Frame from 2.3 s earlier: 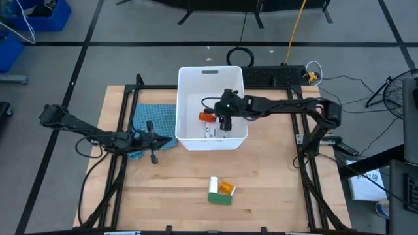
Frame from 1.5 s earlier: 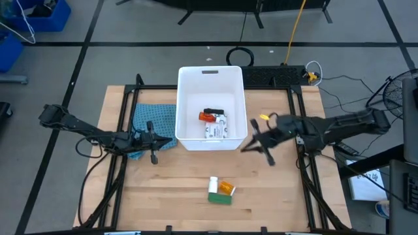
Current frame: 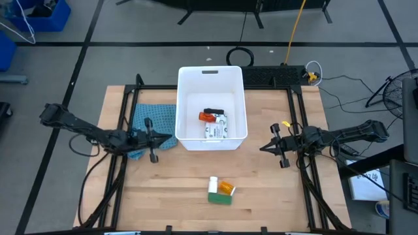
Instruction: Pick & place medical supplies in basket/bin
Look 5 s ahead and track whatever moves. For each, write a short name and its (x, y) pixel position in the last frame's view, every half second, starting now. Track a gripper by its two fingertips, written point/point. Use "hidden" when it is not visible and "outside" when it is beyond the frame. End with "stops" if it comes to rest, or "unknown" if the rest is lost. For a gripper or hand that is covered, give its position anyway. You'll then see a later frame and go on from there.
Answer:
white pill bottle: (214, 185) (214, 185) (214, 185) hidden hidden hidden hidden hidden hidden (174, 149) (167, 126)
orange pill bottle with white cap: (227, 188) (227, 188) (227, 188) (227, 188) (227, 188) (231, 184) (235, 181) (234, 182) stops
robot's left gripper: (172, 136)/(172, 136) (192, 143)/(192, 144) (219, 167)/(216, 176) (220, 179)/(209, 189) (220, 181)/(207, 185) (221, 182)/(210, 186) (219, 183)/(211, 186) (219, 179)/(212, 183) (200, 161)/(195, 170) (175, 146)/(172, 157) (162, 131)/(162, 140)

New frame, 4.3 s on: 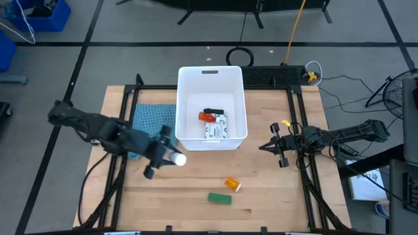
white pill bottle: (176, 158) (170, 135) (163, 113) (199, 105) (216, 107) (215, 114) (214, 121) stops
robot's left gripper: (182, 153)/(179, 162) (165, 137)/(164, 147) (161, 110)/(163, 118) (207, 96)/(211, 103) (214, 113)/(217, 119) (212, 121)/(215, 127) (211, 109)/(216, 124) (193, 111)/(195, 117) (172, 130)/(172, 130) stops

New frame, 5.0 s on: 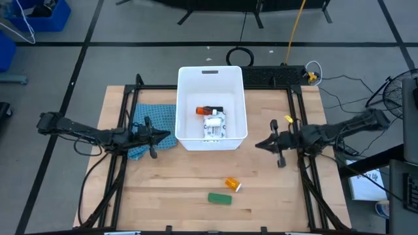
orange pill bottle with white cap: (233, 184) (233, 184) (233, 184) (233, 184) (237, 179) (241, 174) (246, 169) (257, 147) (244, 121) (218, 102) (205, 118)
robot's right gripper: (256, 145)/(256, 145) (235, 179)/(235, 177) (231, 187)/(234, 178) (233, 185)/(236, 176) (234, 187)/(237, 178) (228, 187)/(228, 179) (244, 176)/(240, 168) (259, 157)/(256, 149) (244, 122)/(246, 113) (214, 106)/(215, 98) (209, 122)/(208, 115)

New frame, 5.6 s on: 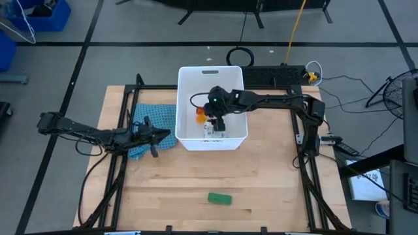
robot's left gripper: (170, 131)/(171, 132) (170, 131)/(171, 133) (171, 131)/(171, 133) (171, 131)/(171, 133) (170, 131)/(171, 132) (170, 131)/(171, 132) (171, 132)/(171, 133) (197, 157)/(197, 159) (215, 184)/(214, 189) (217, 189)/(212, 206) (218, 188)/(215, 201)
robot's right gripper: (207, 120)/(206, 110) (209, 113)/(210, 101) (238, 142)/(237, 142) (268, 149)/(268, 149) (276, 140)/(276, 140) (269, 147)/(269, 147) stops

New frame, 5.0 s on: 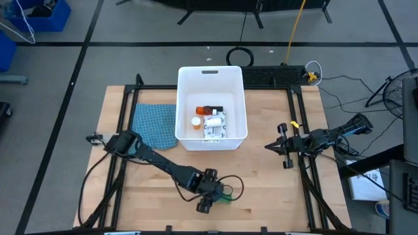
orange pill bottle with white cap: (196, 123) (196, 123) (196, 123) (196, 123) (196, 123) (196, 123) hidden hidden (189, 129) hidden hidden
green bandage roll: (220, 197) (221, 192) (203, 173) (177, 149) (169, 126) (183, 111) (211, 118) (215, 114) (210, 116) (209, 119) (209, 120)
red medicine bottle: (206, 111) (206, 111) (206, 111) (206, 111) (206, 111) (206, 111) (206, 111) hidden hidden hidden (195, 113)
black bandage roll: (213, 109) (213, 109) (213, 109) (213, 109) (213, 109) (213, 109) (213, 109) (213, 109) (212, 107) (208, 103) (206, 102)
robot's left gripper: (218, 188)/(215, 201) (218, 193)/(217, 195) (204, 172)/(203, 176) (173, 145)/(174, 148) (167, 134)/(168, 136) (182, 106)/(183, 109) (207, 122)/(208, 124) (208, 119)/(209, 121) (202, 117)/(203, 119) (203, 117)/(206, 123) (199, 106)/(202, 119)

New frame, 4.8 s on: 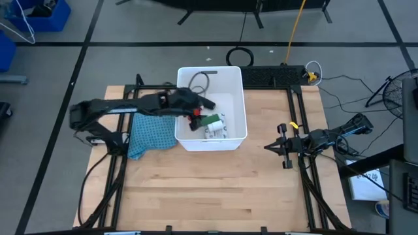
robot's left gripper: (202, 104)/(206, 116) (182, 126)/(182, 130) (168, 140)/(168, 140) (168, 138)/(168, 138) (167, 132)/(167, 132) (162, 132)/(162, 132) (162, 132)/(162, 132) (163, 129)/(164, 130) stops
robot's right gripper: (265, 147)/(265, 147) (265, 147)/(265, 147) (265, 144)/(265, 144) (265, 140)/(265, 140) (263, 133)/(263, 133) stops

